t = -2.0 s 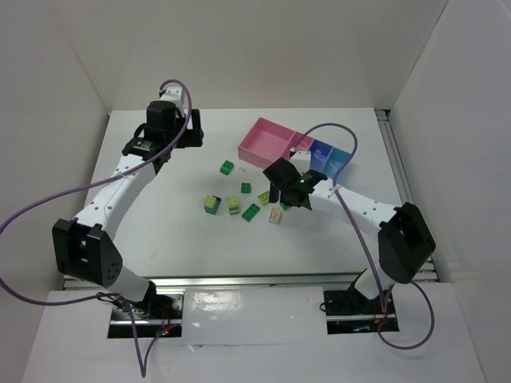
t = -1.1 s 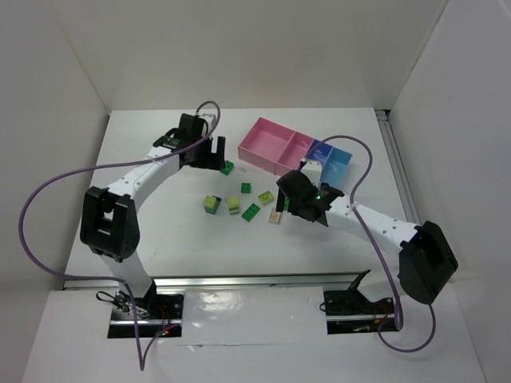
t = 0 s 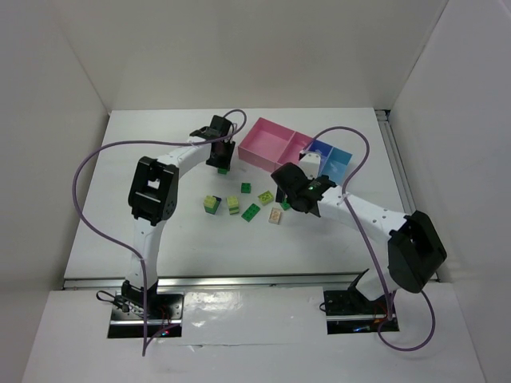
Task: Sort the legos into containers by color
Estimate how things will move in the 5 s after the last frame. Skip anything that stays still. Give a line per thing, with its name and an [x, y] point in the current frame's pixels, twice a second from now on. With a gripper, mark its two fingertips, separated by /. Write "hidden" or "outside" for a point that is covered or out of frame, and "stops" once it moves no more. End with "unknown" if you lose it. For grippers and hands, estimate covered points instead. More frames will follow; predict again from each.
square green brick: [223, 168] [223, 154] [243, 129] [264, 137] [279, 144] stops
small green brick: [286, 204] [286, 204] [286, 204] [286, 204] [286, 204] [286, 204] [286, 204] [286, 203] hidden [266, 152] [266, 152]
robot's left gripper: [218, 166]/[227, 168] [220, 152]/[225, 153] [238, 129]/[244, 130] [257, 130]/[265, 130] [240, 134]/[259, 135] [221, 159]/[241, 161] [221, 166]/[241, 167] [222, 168]/[241, 169] [221, 174]/[241, 175] [234, 184]/[253, 185] [240, 188]/[244, 188]
robot's right gripper: [288, 194]/[314, 199] [292, 182]/[319, 188] [307, 166]/[334, 176] [307, 168]/[334, 178] [285, 186]/[311, 188] [278, 205]/[298, 203] [279, 205]/[292, 204] [281, 194]/[291, 193] [267, 138]/[281, 139] [274, 136]/[295, 138] [301, 153]/[323, 157]

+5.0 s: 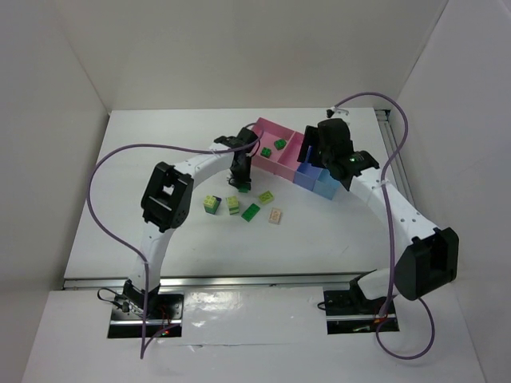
small green brick: [244, 188] [253, 147] [256, 145] hidden [257, 152] [257, 152] [257, 152] [255, 150] hidden [248, 148] [248, 148]
long green brick: [251, 212] [251, 212] [251, 212] [251, 212] [251, 212] [252, 211] [261, 144] [269, 154] [264, 153] stops
robot's left gripper: [240, 188]/[244, 188] [246, 154]/[250, 154] [247, 137]/[267, 135] [246, 178]/[264, 184] [246, 205]/[260, 213] [250, 208]/[254, 210] [252, 138]/[256, 139] [255, 135]/[272, 135] [224, 163]/[243, 163] [205, 177]/[225, 176] [205, 177]/[226, 176]
robot's right gripper: [301, 153]/[323, 157] [302, 155]/[324, 160] [308, 173]/[330, 178] [296, 190]/[317, 193] [299, 194]/[321, 197] [300, 194]/[321, 197] [299, 193]/[321, 197] [298, 192]/[320, 195] [279, 204]/[301, 204] [262, 199]/[284, 197] [257, 201]/[277, 195]

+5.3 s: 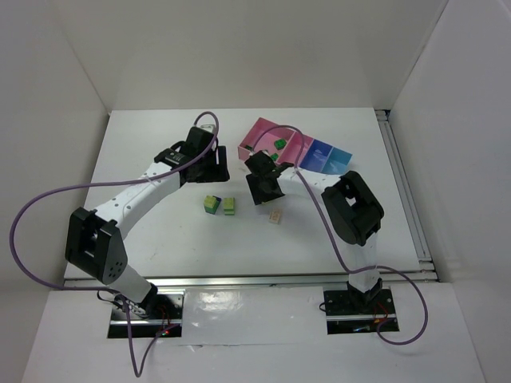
flat lime brick: [266, 197] hidden hidden [290, 159] [289, 163] stops
tan brick: [275, 215] [275, 215] [275, 215] [275, 215] [275, 215] [275, 216] [275, 217] hidden [316, 160] hidden hidden
robot's left gripper: [205, 178]/[226, 176] [202, 178]/[223, 177] [200, 180]/[221, 178] [199, 182]/[222, 180] [198, 183]/[221, 182] [197, 184]/[220, 183] [197, 184]/[220, 183] [195, 185]/[218, 184] [192, 185]/[216, 184] [199, 192]/[220, 192] [199, 200]/[216, 200]
robot's right gripper: [260, 201]/[273, 197] [262, 184]/[275, 181] [282, 148]/[296, 149] [282, 147]/[302, 148] [266, 194]/[290, 195] [266, 218]/[281, 219] [273, 208]/[282, 208] [310, 160]/[319, 163] [308, 144]/[327, 150] [289, 175]/[307, 178] [289, 177]/[307, 180]

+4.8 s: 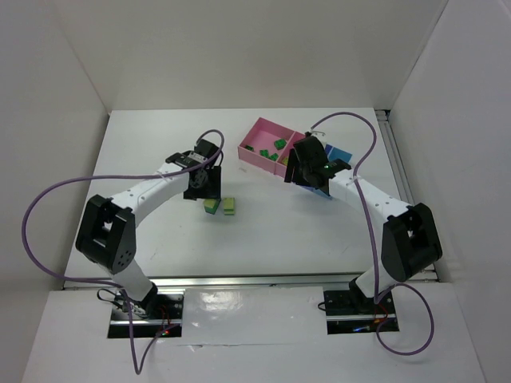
small lime brick: [210, 201] [211, 201] [224, 183] [250, 170] [253, 171] [253, 173] [253, 173] [246, 177] [243, 180] stops
square green brick: [211, 205] [212, 205] [226, 186] [255, 172] [258, 173] [258, 175] [258, 175] [251, 178] [249, 181] hidden hidden
blue and green brick stack: [213, 206] [213, 205] [231, 186] [263, 173] [266, 176] [268, 182] [273, 182] [282, 199] [278, 211] stops
robot's left gripper: [197, 198]/[215, 198] [206, 203]/[213, 203] [212, 170]/[218, 171] [250, 173]/[252, 173] [253, 173]/[255, 173] [254, 176]/[255, 176] [252, 175]/[254, 175] [243, 178]/[247, 178] stops
robot's right gripper: [289, 177]/[307, 180] [288, 177]/[306, 180] [277, 175]/[296, 177] [270, 176]/[280, 176] [263, 179]/[269, 178] [260, 173]/[262, 173] [264, 172]/[269, 173] [275, 193]/[282, 194] [266, 194]/[282, 192] [246, 192]/[261, 183] [242, 185]/[251, 180]

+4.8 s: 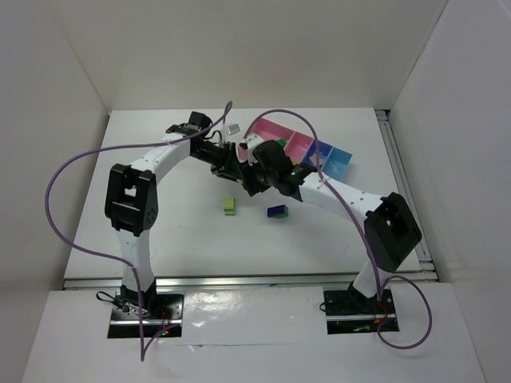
pink and blue compartment tray: [294, 158] [294, 158] [294, 158] [294, 158] [294, 158] [294, 158] [294, 158] [293, 158] [291, 163] [288, 168] [288, 168]
square green brick: [279, 144] [279, 144] [279, 144] hidden [279, 144] [279, 144] [279, 144] hidden hidden hidden [269, 159]
small green brick: hidden hidden hidden hidden [273, 156] [273, 156] [273, 156] [273, 157] [271, 166] [270, 175] [270, 175]
small green brick: hidden hidden [248, 148] [248, 148] [248, 148] [248, 148] [248, 148] [248, 149] [244, 161] [240, 173] [240, 173]
long green brick: hidden hidden hidden hidden [264, 153] [264, 153] [264, 153] [264, 154] [260, 164] [256, 174] [256, 174]
flat lime brick: [289, 163] [289, 163] hidden hidden [289, 163] [289, 163] [289, 163] [289, 163] [287, 169] [286, 176] [286, 176]
small lime brick: [241, 180] [240, 178] [240, 174] [228, 178] [219, 175] [217, 175] [216, 175] [216, 175] [216, 174] [217, 171] [217, 169]
robot's left gripper: [243, 182]/[246, 181] [242, 180]/[245, 179] [240, 176]/[243, 174] [226, 180]/[231, 178] [215, 176]/[220, 174] [213, 176]/[218, 175] [213, 176]/[218, 175] [213, 175]/[218, 175] [213, 174]/[218, 174] [214, 171]/[219, 171] [214, 170]/[219, 169]
robot's right gripper: [244, 186]/[256, 178] [243, 185]/[251, 179] [255, 184]/[263, 180] [263, 152]/[273, 150] [267, 138]/[276, 138] [262, 139]/[271, 138] [257, 141]/[275, 140] [263, 152]/[271, 151] [262, 169]/[264, 169] [268, 157]/[277, 156] [286, 172]/[290, 172]

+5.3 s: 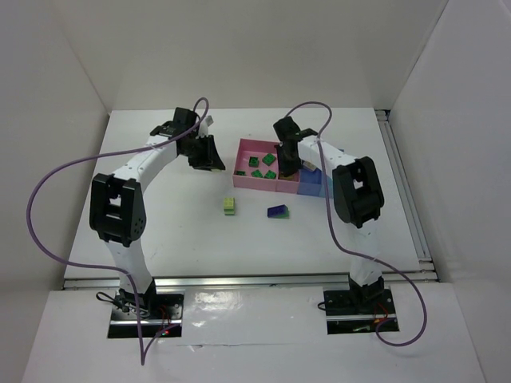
flat lime brick: [286, 176] [286, 171] [287, 167] [287, 164] [287, 164] [287, 164] hidden hidden [287, 164] [287, 164] hidden
small lime brick: [217, 169] [229, 161] [244, 152] [270, 158] [285, 168] [286, 173] hidden hidden [286, 173] [286, 173] hidden
blue and green brick stack: [278, 211] [278, 211] [278, 211] [278, 211] [278, 211] [278, 211] [278, 211] [276, 213] [273, 215] [270, 208] [264, 196]
robot's left gripper: [214, 169]/[220, 169] [214, 169]/[220, 168] [224, 158]/[229, 157] [273, 161]/[278, 161] [278, 159]/[295, 158] [244, 166]/[262, 169] [200, 179]/[218, 175] [206, 177]/[221, 174] [206, 176]/[221, 172] [220, 170]/[234, 169] [240, 174]/[248, 174]
robot's right gripper: [285, 176]/[285, 176] [287, 164]/[287, 164] [287, 156]/[293, 156] [313, 143]/[335, 150] [332, 139]/[353, 150] [300, 152]/[322, 156] [270, 205]/[290, 199] [265, 213]/[284, 207] [266, 222]/[279, 216] [265, 208]/[273, 205] [262, 202]/[268, 199]

